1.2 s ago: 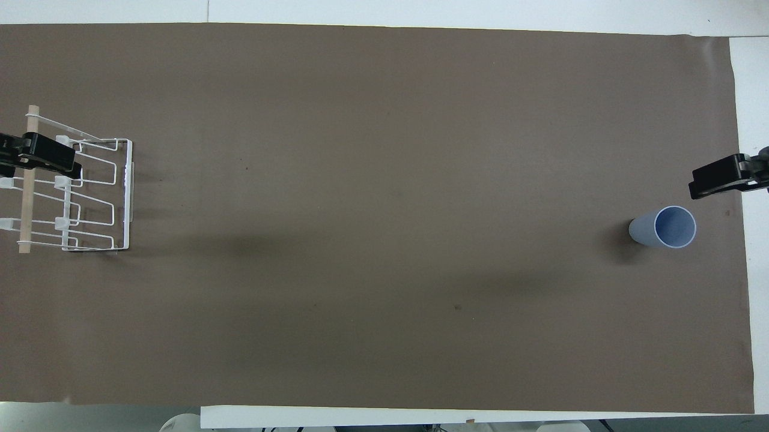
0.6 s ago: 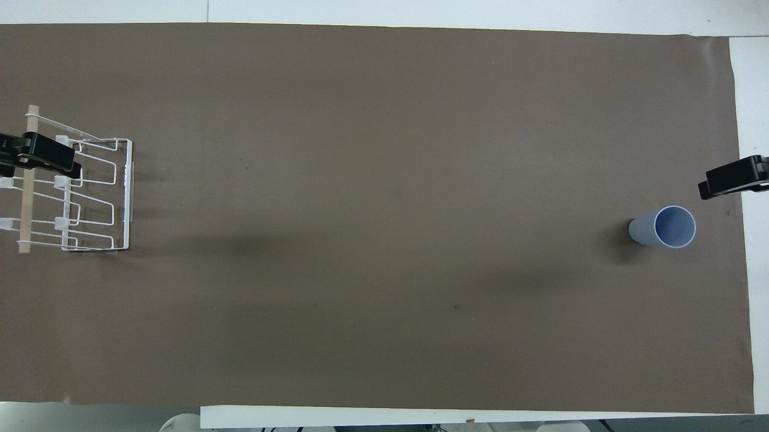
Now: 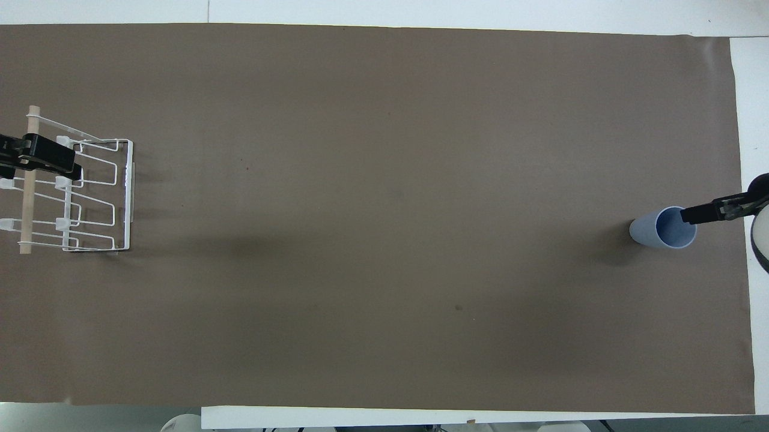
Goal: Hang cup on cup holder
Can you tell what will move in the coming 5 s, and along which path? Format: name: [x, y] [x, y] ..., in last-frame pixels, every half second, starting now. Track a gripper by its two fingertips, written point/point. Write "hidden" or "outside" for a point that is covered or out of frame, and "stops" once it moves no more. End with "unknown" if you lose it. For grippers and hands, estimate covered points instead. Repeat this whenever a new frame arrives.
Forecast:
blue plastic cup: [663, 228] [663, 228] [663, 228] [659, 229] [647, 201] [523, 176] [422, 182] [371, 194] [337, 203] [338, 203] [320, 204]
robot's left gripper: [72, 171]/[10, 171] [63, 172]/[1, 172] [62, 172]/outside [61, 169]/outside [99, 159]/[42, 188] [183, 151]/[153, 205] [247, 147]/[234, 209] [309, 146]/[305, 210] [340, 175]/[332, 236] [336, 183]/[329, 235] [324, 184]/[318, 229]
robot's right gripper: [729, 203]/[681, 214] [702, 206]/[662, 215] [685, 213]/[664, 218] [672, 223]/[670, 224] [661, 198]/[659, 199] [531, 178]/[529, 178] [427, 192]/[426, 191] [364, 209]/[363, 208] [352, 213]/[350, 213] stops

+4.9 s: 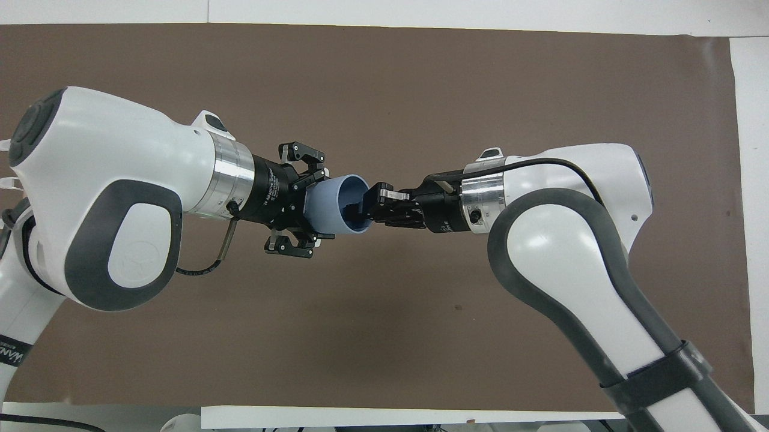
blue plastic cup: [336, 205] [245, 199] [125, 166] [49, 111] [45, 108] [47, 119] [62, 131] [87, 152] stops
robot's left gripper: [334, 186]/[329, 232] [258, 182]/[246, 223] [111, 148]/[93, 189] [48, 91]/[29, 128] [30, 88]/[12, 126] [25, 102]/[9, 139] [45, 112]/[29, 153] [44, 106]/[30, 155] [19, 116]/outside [64, 143]/[10, 178] [78, 173]/[13, 192]
robot's right gripper: [351, 215]/[349, 215] [419, 182]/[399, 162] [586, 170]/[549, 155] outside/[734, 180] outside/[708, 186] outside/[712, 185] outside/[716, 190] outside/[742, 194] stops

